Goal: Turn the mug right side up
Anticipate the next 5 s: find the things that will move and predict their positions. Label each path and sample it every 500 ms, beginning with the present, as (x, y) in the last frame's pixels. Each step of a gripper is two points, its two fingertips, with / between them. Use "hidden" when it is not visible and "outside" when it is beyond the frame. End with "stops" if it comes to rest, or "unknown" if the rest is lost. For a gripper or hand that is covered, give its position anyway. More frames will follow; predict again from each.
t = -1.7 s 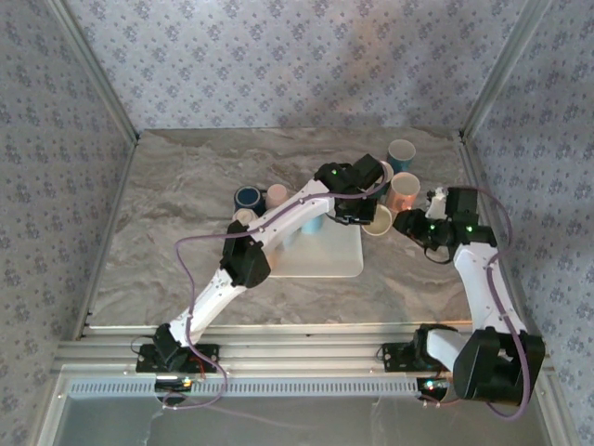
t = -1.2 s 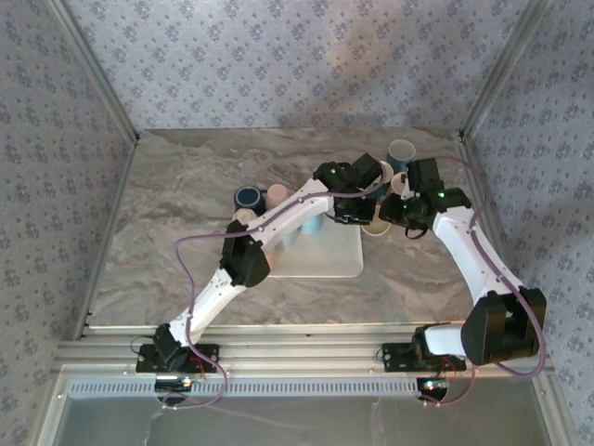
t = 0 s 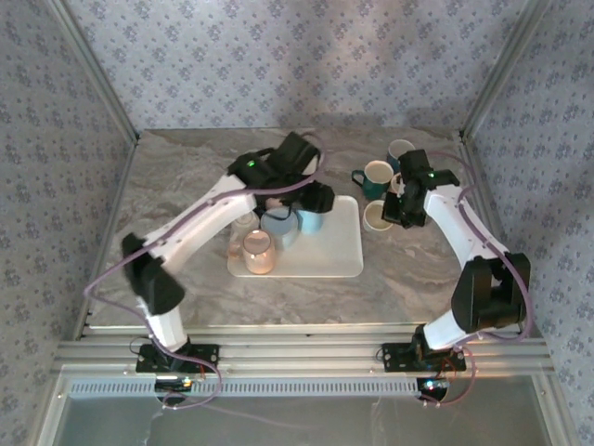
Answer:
light blue mug: (309, 215) (309, 215) (309, 215) (309, 215) (309, 215) (309, 215) (309, 215) (310, 215) (315, 216) (319, 211) (315, 194)
robot's left gripper: (312, 202)/(329, 204) (293, 212)/(307, 217) (292, 206)/(306, 212) (290, 205)/(304, 211) (244, 201)/(268, 205) (215, 224)/(244, 220) (212, 222)/(241, 218) (212, 222)/(241, 218) (213, 220)/(241, 216) (224, 214)/(248, 205) (251, 200)/(263, 186)
robot's right gripper: (391, 220)/(392, 221) (387, 213)/(388, 213) (383, 214)/(387, 215) (381, 203)/(394, 207) (348, 200)/(374, 196) (292, 200)/(321, 194) (294, 205)/(326, 199) (296, 210)/(323, 206) (308, 206)/(328, 207) (324, 197)/(342, 204) (326, 173)/(333, 186)

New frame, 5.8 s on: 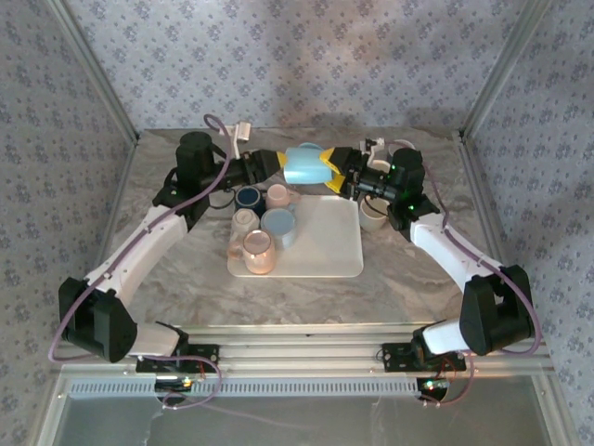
light blue mug: (308, 165) (306, 166) (306, 167) (307, 169) (323, 188) (346, 214) (357, 226) (369, 243) (374, 243) stops
robot's left gripper: (279, 162)/(286, 159) (293, 170)/(297, 169) (299, 168)/(300, 168) (296, 167)/(296, 166) (317, 174)/(318, 174) (349, 213)/(350, 213) (367, 235)/(368, 235) (375, 244)/(376, 245) (381, 243)/(382, 243) (379, 246)/(380, 246) (381, 244)/(387, 247)
robot's right gripper: (321, 157)/(322, 173) (319, 158)/(319, 173) (321, 153)/(320, 173) (339, 175)/(356, 180) (353, 205)/(378, 194) (403, 203)/(417, 219) (408, 218)/(420, 240) (410, 227)/(421, 251) (403, 246)/(410, 257) (394, 251)/(399, 258) (389, 252)/(393, 257)

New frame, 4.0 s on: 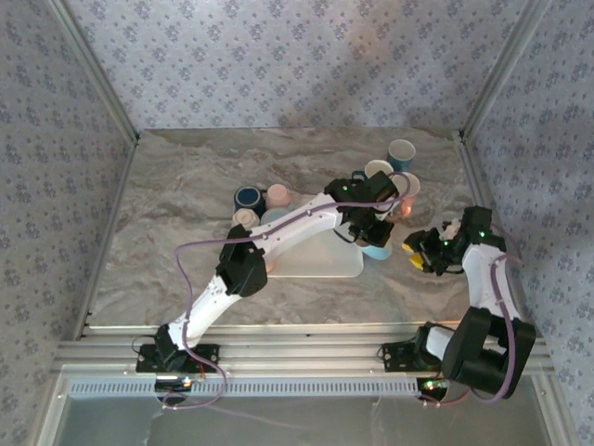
robot's left gripper: (381, 243)/(382, 243) (379, 246)/(380, 246) (381, 244)/(388, 247) (388, 246)/(396, 248) (391, 243)/(399, 246) (368, 230)/(378, 235) (258, 221)/(271, 223) (202, 238)/(226, 224) (201, 242)/(223, 226) stops
robot's right gripper: (403, 246)/(410, 257) (394, 251)/(399, 258) (389, 252)/(393, 257) (391, 254)/(395, 260) (401, 252)/(407, 262) (400, 217)/(415, 224) (302, 240)/(320, 219) (255, 256)/(264, 224) (253, 261)/(259, 229) (256, 261)/(261, 228) (254, 261)/(257, 234)

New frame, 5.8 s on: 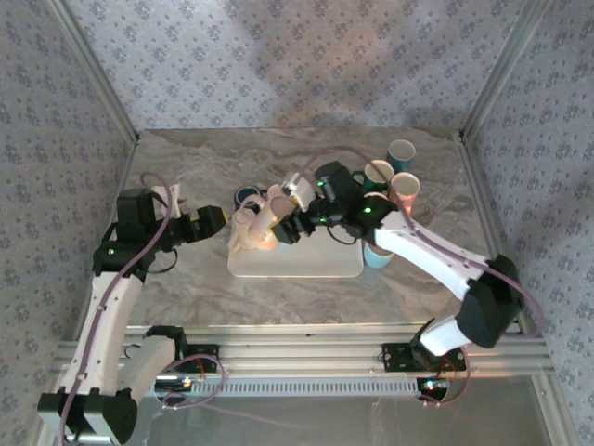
tall glossy pink mug with dark interior: (270, 222) (322, 203) (328, 204) (326, 205) (324, 206) (323, 207) (321, 209) (319, 209) (321, 198) (321, 184) (320, 177)
robot's left gripper: (203, 223)/(225, 215) (240, 180)/(262, 210) (263, 166)/(270, 197) (267, 136)/(282, 165) (294, 172)/(304, 183) (302, 183)/(309, 189) (298, 183)/(308, 190) (302, 191)/(304, 193) (302, 192)/(305, 192) (294, 183)/(297, 181) (294, 185)/(296, 183)
robot's right gripper: (271, 228)/(287, 208) (329, 199)/(345, 200) (339, 199)/(349, 204) (342, 201)/(353, 203) (338, 202)/(348, 201) (334, 204)/(344, 204) (331, 205)/(340, 205) (329, 205)/(336, 207) (334, 193)/(348, 196) (354, 193)/(376, 188) (324, 218)/(341, 200)

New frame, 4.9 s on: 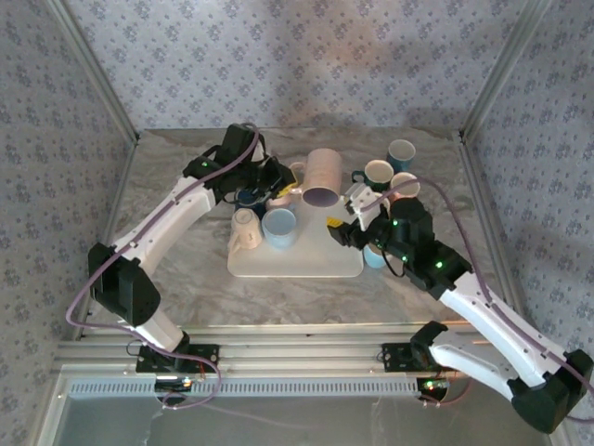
tall glossy pink mug with dark interior: (320, 177) (322, 175) (323, 175) (323, 180) (342, 192) (394, 216) (434, 233) (425, 230) (420, 235) (416, 236) (414, 237)
robot's left gripper: (292, 186)/(295, 184) (295, 185)/(297, 182) (298, 184)/(300, 182) (296, 189)/(298, 186) (281, 186)/(296, 165) (268, 191)/(292, 192) (276, 192)/(297, 208) (286, 200)/(301, 224) stops
robot's right gripper: (328, 218)/(345, 201) (332, 198)/(349, 187) (333, 185)/(348, 178) (339, 184)/(340, 184) (356, 192)/(357, 192) (412, 219)/(412, 219) (457, 249)/(458, 249) (441, 241)/(441, 241) (437, 241)/(438, 241) (431, 242)/(432, 242) (424, 238)/(432, 244)

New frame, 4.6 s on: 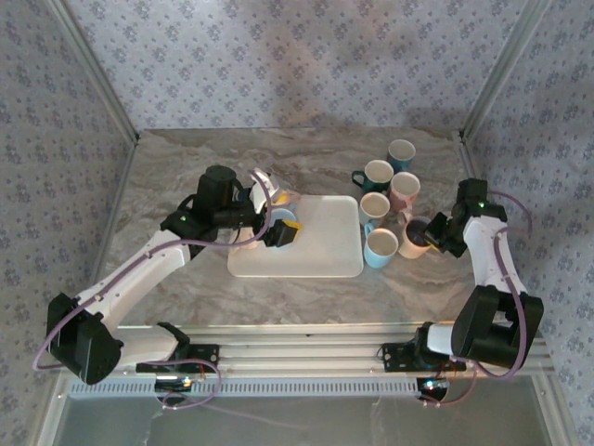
pale peach tapered mug: (246, 230) (246, 230) (246, 230) (246, 230) (246, 230) (246, 230) (246, 230) (246, 230) (246, 230) (244, 221) (241, 213)
robot's left gripper: (287, 200)/(301, 227) (287, 200)/(301, 227) (280, 195)/(297, 222) (243, 201)/(269, 212) (201, 220)/(228, 211) (203, 230)/(228, 218) (214, 237)/(237, 227) (225, 233)/(240, 235) (229, 241)/(239, 244) (234, 242)/(240, 244) (235, 242)/(237, 243)
robot's right gripper: (431, 242)/(432, 243) (422, 235)/(434, 244) (425, 206)/(441, 217) (354, 204)/(384, 199) (298, 217)/(323, 201) (278, 226)/(303, 209) (288, 221)/(313, 218) (289, 212)/(314, 214) (288, 207)/(313, 210) (296, 199)/(320, 203) (293, 205)/(316, 208)

